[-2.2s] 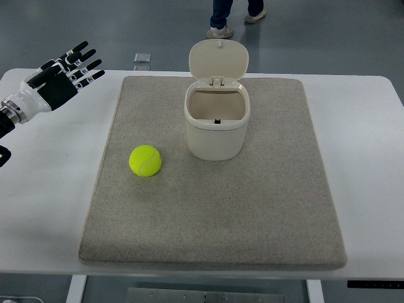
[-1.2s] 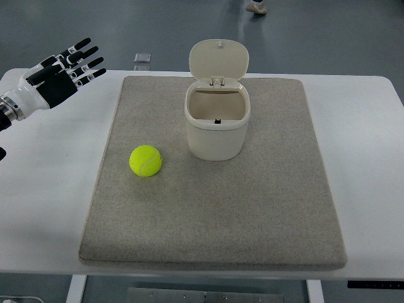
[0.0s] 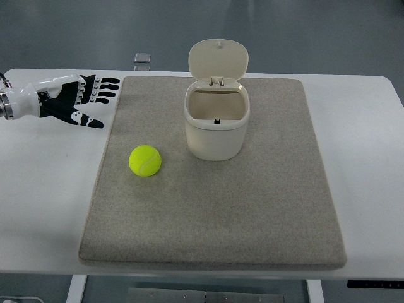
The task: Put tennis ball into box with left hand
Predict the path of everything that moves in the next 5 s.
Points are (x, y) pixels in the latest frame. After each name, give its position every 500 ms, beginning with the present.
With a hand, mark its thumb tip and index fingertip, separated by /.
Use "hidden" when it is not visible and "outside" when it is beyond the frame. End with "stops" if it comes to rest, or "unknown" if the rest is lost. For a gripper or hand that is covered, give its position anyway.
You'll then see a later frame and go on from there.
yellow tennis ball: (145, 161) (145, 161) (145, 161) (145, 161) (144, 163) (138, 163) (126, 146) (133, 105) (181, 88) (192, 87) (205, 90)
left robot hand: (103, 126)/(119, 81) (103, 161)/(137, 117) (110, 168)/(151, 131) (117, 172)/(161, 140) (123, 175)/(162, 150) (125, 174)/(156, 157) (112, 158)/(144, 139) (117, 116)/(154, 96) (165, 98)/(204, 79) (176, 95)/(214, 79) (189, 98)/(227, 82)

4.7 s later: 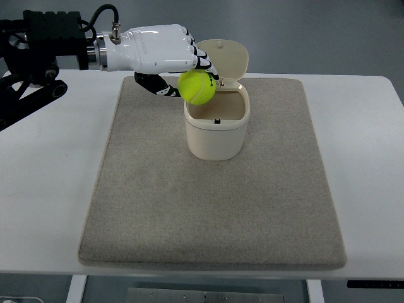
yellow tennis ball: (196, 86) (212, 92) (220, 95) (218, 97) (223, 112) (229, 122) stops
left robot hand: (181, 95)/(218, 79) (196, 100)/(233, 85) (204, 103)/(241, 89) (201, 104)/(239, 88) (194, 104)/(239, 83) (172, 104)/(222, 72) (147, 95)/(184, 41) (129, 68)/(138, 7) (110, 44)/(107, 0) (106, 37)/(106, 11) (106, 37)/(108, 18)

